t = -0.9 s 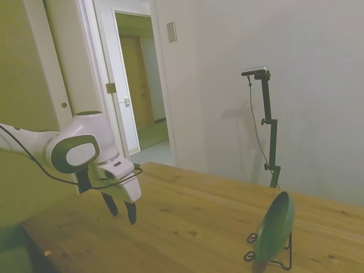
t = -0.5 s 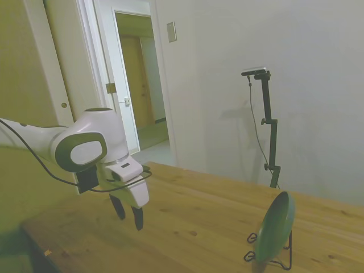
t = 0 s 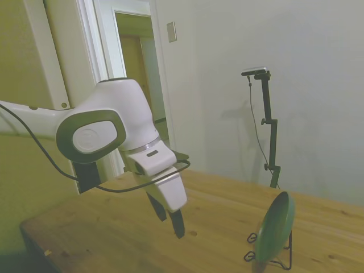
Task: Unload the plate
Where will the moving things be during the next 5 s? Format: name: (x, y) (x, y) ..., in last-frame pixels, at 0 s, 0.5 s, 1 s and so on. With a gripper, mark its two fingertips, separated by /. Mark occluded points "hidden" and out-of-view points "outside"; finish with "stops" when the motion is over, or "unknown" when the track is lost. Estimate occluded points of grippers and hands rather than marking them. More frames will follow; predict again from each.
green plate: (275, 227) (275, 227) (275, 227) (275, 227) (275, 227) (275, 227) (275, 227) (275, 228) (273, 227) (272, 212) (253, 182)
gripper: (182, 235)/(166, 219) (216, 226)/(195, 210) (271, 247)/(240, 229) (306, 217)/(271, 211) (305, 210)/(272, 209) (304, 203)/(273, 207) (305, 207)/(274, 211) (299, 212)/(282, 214) (292, 213)/(288, 213) (292, 202)/(292, 202) (279, 163)/(279, 163)

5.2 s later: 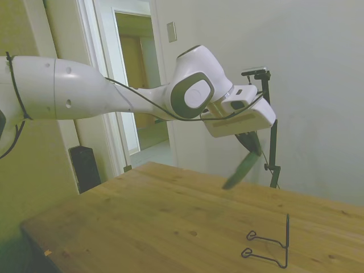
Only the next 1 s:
green plate: (241, 168) (212, 173) (202, 193)
gripper: (262, 153)/(262, 153) (233, 168)/(233, 168) (221, 193)/(221, 193)

